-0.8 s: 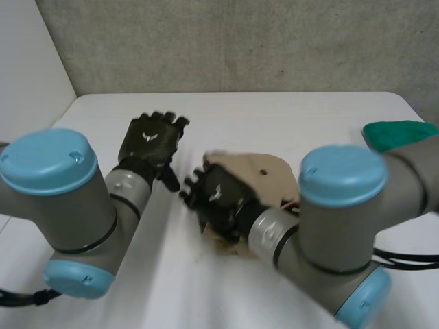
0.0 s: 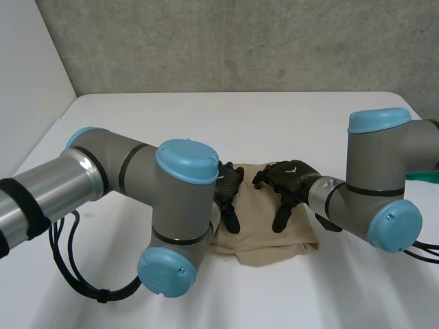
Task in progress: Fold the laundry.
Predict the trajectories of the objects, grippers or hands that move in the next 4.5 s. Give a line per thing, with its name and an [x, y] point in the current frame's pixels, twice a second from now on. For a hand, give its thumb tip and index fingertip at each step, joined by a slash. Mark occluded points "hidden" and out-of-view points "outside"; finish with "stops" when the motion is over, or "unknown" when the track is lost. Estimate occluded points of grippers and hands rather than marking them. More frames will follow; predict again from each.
tan shorts: [257, 213] [254, 213] [251, 213] [250, 210] [262, 191] [340, 120] [395, 115] [412, 128] [408, 134] [406, 136]
left black-gloved robot hand: [235, 230]/[241, 170] [240, 207]/[257, 139] [245, 183]/[274, 108] [247, 171]/[284, 92] [247, 174]/[282, 97] [247, 176]/[280, 100] [247, 183]/[280, 110] [248, 190]/[280, 118] [241, 185]/[271, 112] [229, 174]/[257, 97]
right black-gloved robot hand: [277, 229]/[256, 184] [277, 245]/[253, 192] [276, 261]/[251, 200] [275, 258]/[252, 202] [286, 216]/[270, 180] [368, 118]/[351, 89] outside outside [438, 145]/[427, 121] outside

